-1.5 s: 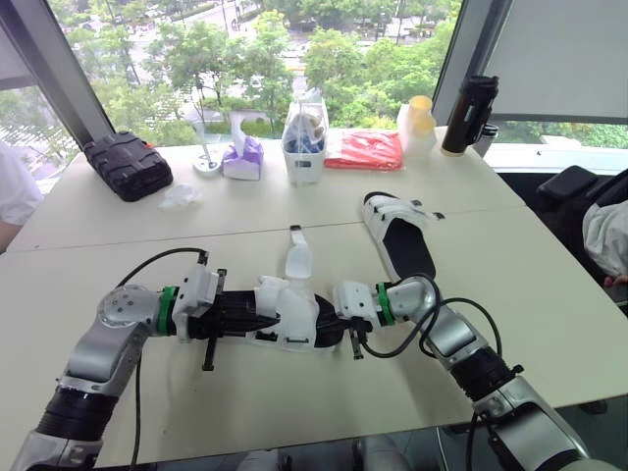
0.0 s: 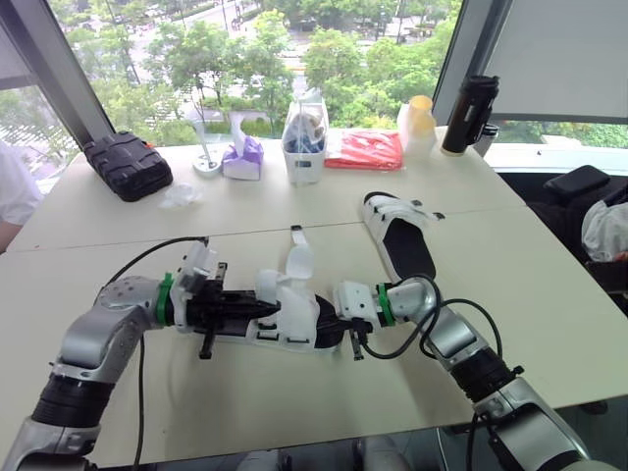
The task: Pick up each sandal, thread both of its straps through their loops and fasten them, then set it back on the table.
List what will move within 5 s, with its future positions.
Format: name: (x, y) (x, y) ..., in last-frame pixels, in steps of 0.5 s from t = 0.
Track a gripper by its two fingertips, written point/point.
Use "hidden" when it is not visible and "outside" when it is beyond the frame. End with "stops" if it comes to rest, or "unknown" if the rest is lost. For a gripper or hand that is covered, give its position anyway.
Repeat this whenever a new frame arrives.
left gripper: (280, 308)/(277, 309) (281, 312)/(277, 312) (282, 315)/(278, 314) (282, 321)/(278, 319) (279, 332)/(276, 329) (276, 341)/(272, 338) (251, 383)/(247, 334) (261, 383)/(254, 329) (267, 386)/(259, 337) (273, 375)/(266, 344) (271, 393)/(267, 383)

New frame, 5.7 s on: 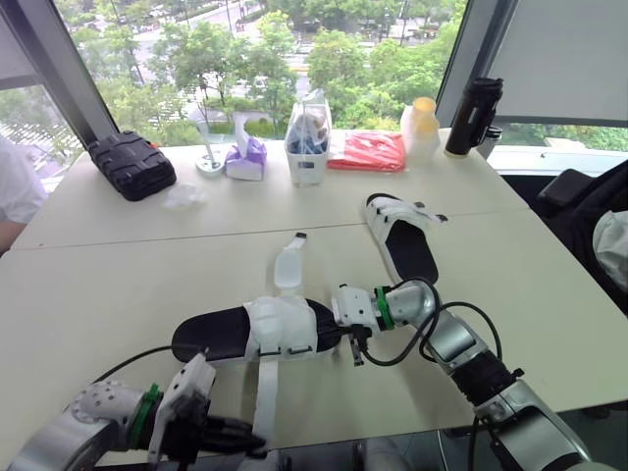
white sandal with black footbed: (260, 333) (264, 327) (265, 322) (265, 322) (265, 322) (265, 322) (267, 322) (266, 322) (267, 321) stops
left gripper: (266, 443)/(262, 435) (276, 310)/(272, 309) (277, 281)/(269, 276) (251, 258)/(236, 258) (225, 301)/(223, 310) (234, 304)/(233, 331) (247, 291)/(244, 311) (249, 300)/(246, 305) (261, 279)/(258, 284) (271, 264)/(267, 269) (277, 260)/(273, 265)

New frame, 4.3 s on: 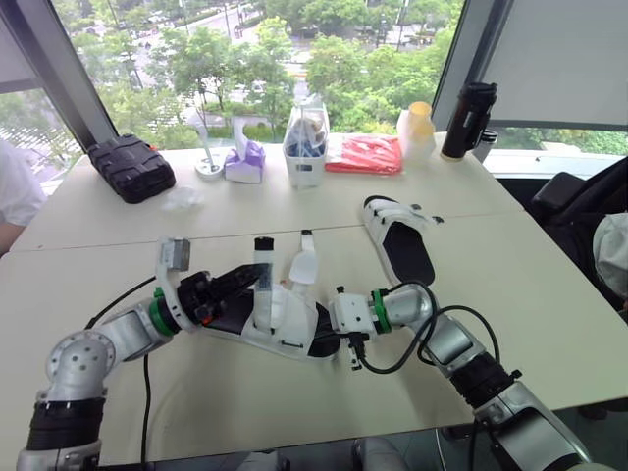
white sandal with black footbed: (267, 320) (269, 319) (272, 318) (274, 319) (271, 319) (266, 318) (263, 319) (260, 321) (254, 330) (248, 342) (250, 331)
left gripper: (269, 266)/(265, 271) (275, 262)/(271, 267) (281, 258)/(277, 263) (290, 267)/(285, 272) (288, 268)/(277, 268) (280, 268)/(263, 265) (272, 271)/(262, 277) (264, 274)/(260, 289) (255, 294)/(253, 297) (247, 319)/(244, 304) (247, 298)/(240, 289)

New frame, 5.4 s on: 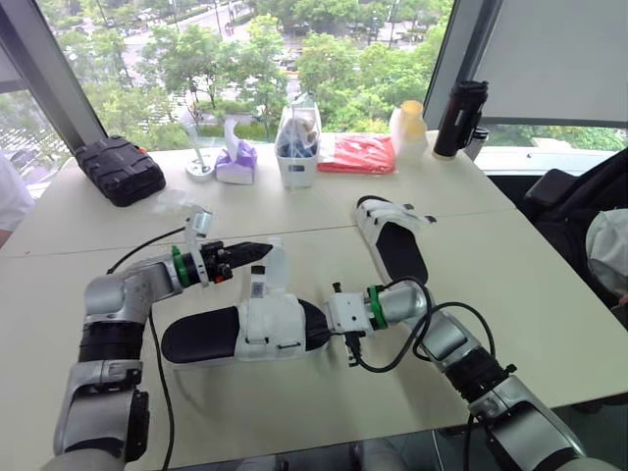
left gripper: (273, 246)/(268, 250) (275, 255)/(268, 256) (267, 283)/(257, 271) (261, 290)/(250, 275) (254, 266)/(242, 259) (276, 257)/(269, 263) (298, 253)/(291, 258) (304, 224)/(298, 229) (303, 216)/(298, 221) (312, 248)/(307, 249) (325, 327)/(325, 308)

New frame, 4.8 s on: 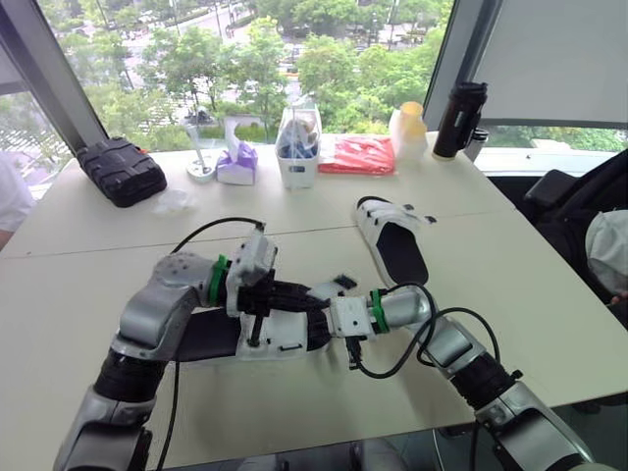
left gripper: (330, 304)/(325, 299) (317, 360)/(325, 322) (305, 416)/(326, 344) (272, 426)/(280, 374) (276, 417)/(271, 383) (310, 387)/(297, 366) (306, 369)/(297, 360) (302, 352)/(297, 354) (301, 307)/(296, 309) stops

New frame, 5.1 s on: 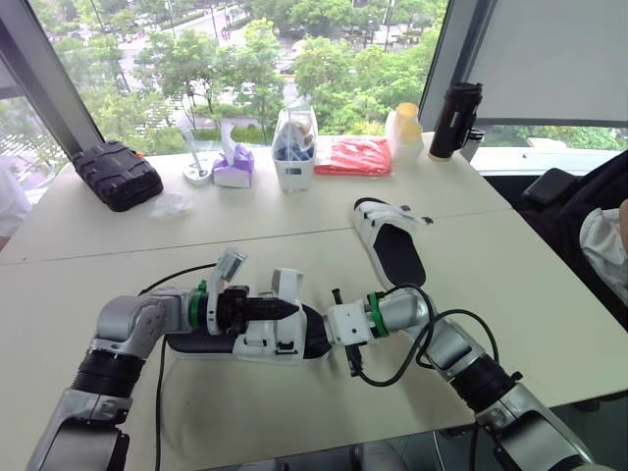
left gripper: (299, 308)/(294, 310) (301, 314)/(296, 315) (301, 314)/(296, 314) (300, 315)/(296, 314) (304, 318)/(299, 315) (305, 321)/(300, 317) (300, 327)/(296, 323) (298, 336)/(292, 327) (297, 345)/(288, 331) (296, 339)/(286, 326) (295, 356)/(288, 342)

